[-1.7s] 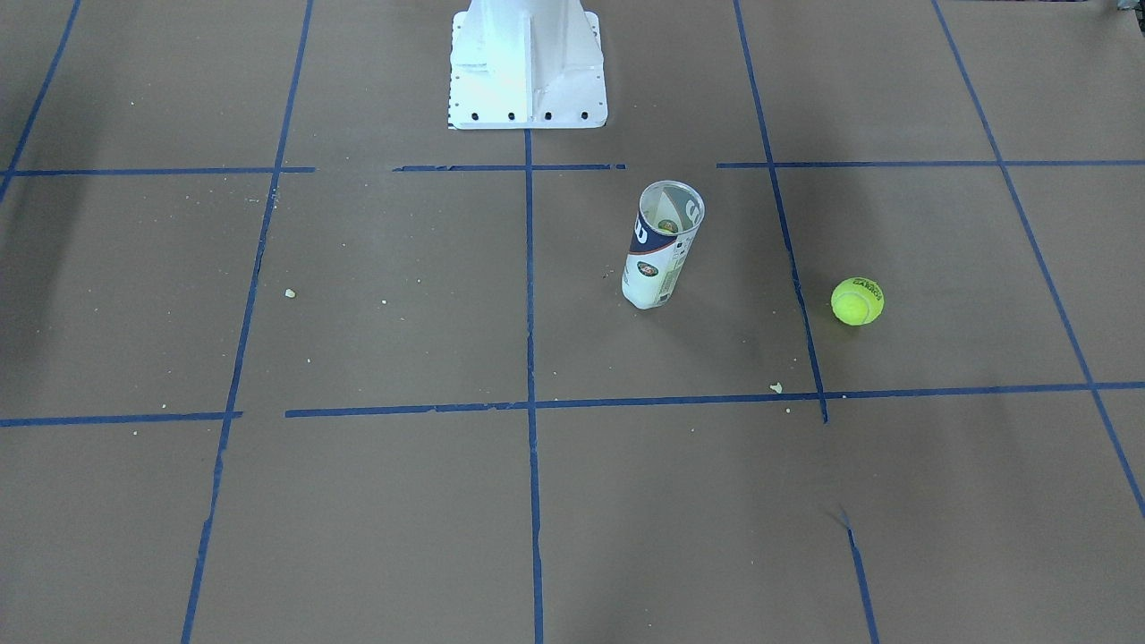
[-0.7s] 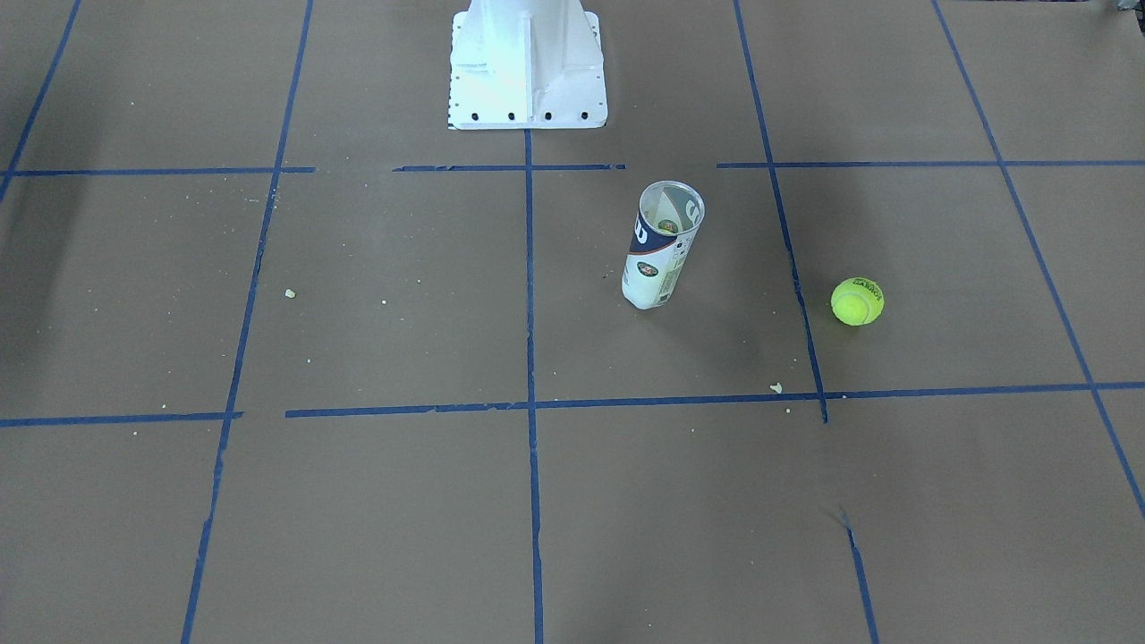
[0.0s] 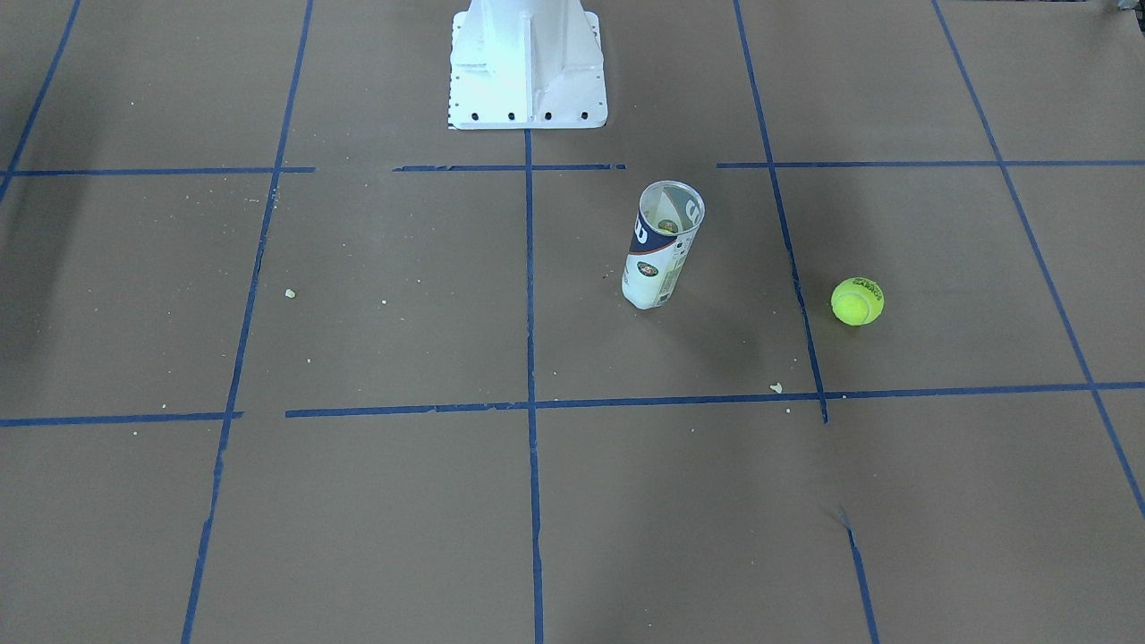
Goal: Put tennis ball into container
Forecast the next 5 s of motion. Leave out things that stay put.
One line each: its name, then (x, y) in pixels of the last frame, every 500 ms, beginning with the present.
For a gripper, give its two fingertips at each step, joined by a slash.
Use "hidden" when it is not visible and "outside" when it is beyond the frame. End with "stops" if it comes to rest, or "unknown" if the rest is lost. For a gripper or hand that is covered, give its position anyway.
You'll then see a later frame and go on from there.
yellow-green tennis ball: (857, 301) (857, 301) (857, 301) (857, 301) (857, 301) (857, 301) (857, 301) (857, 301) (857, 301) (857, 288) (859, 259)
robot's left gripper: outside (1140, 265)/(1066, 260) (1008, 275)/(943, 277) (932, 282)/(872, 288) (906, 291)/(847, 296) (897, 298)/(839, 303) (891, 300)/(834, 304) (888, 304)/(832, 307) (883, 302)/(828, 305) (877, 301)/(824, 304) (862, 296)/(823, 297)

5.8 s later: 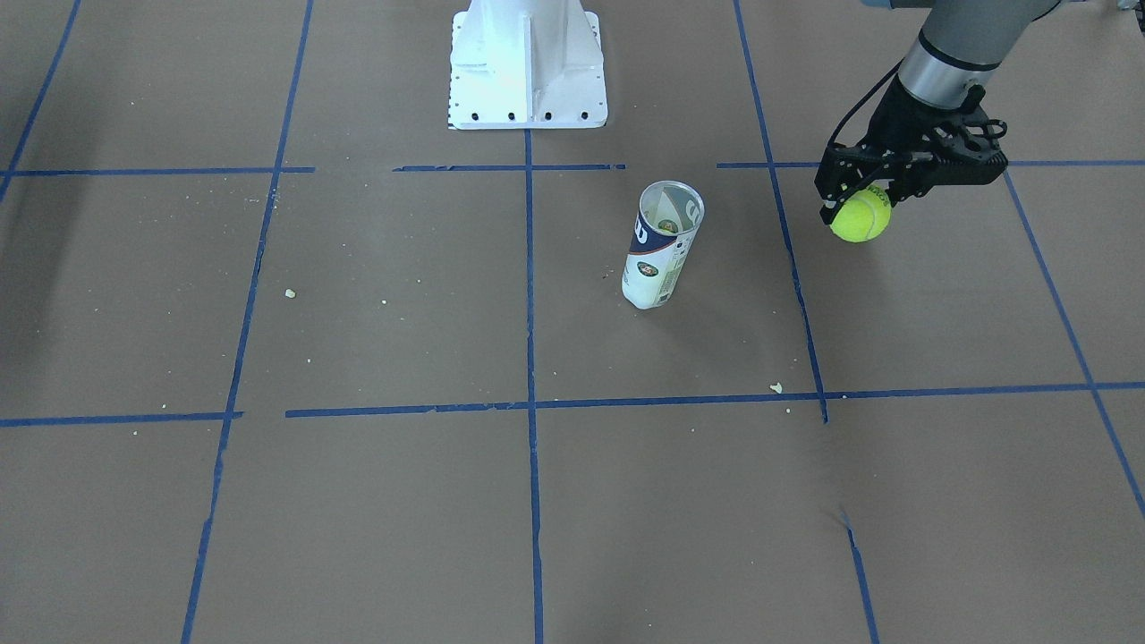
yellow-green tennis ball: (861, 213) (797, 205) (732, 197) (699, 191) (684, 199) (673, 213) stops
robot's left gripper: (871, 222)/(825, 224) (831, 207)/(783, 211) (746, 204)/(699, 210) (710, 198)/(664, 205) (700, 198)/(654, 205) (700, 198)/(651, 205) (711, 193)/(645, 202) (750, 206)/(680, 208) (890, 241)/(815, 234) (1116, 238)/(1035, 226) outside

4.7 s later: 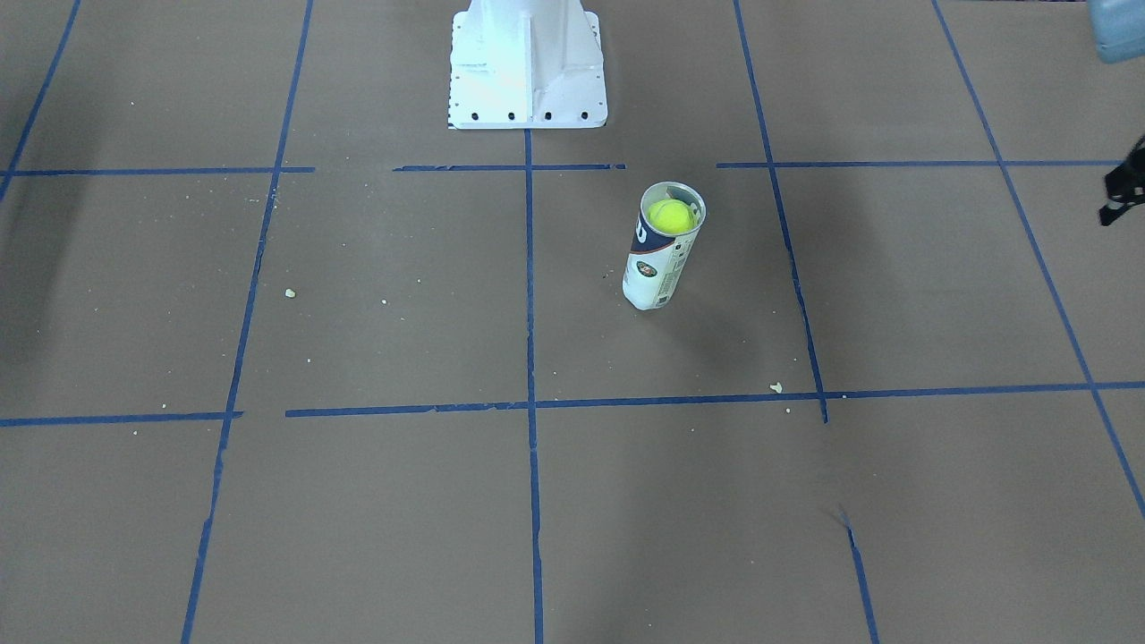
robot's left gripper: outside/(1113, 218) outside outside outside stops

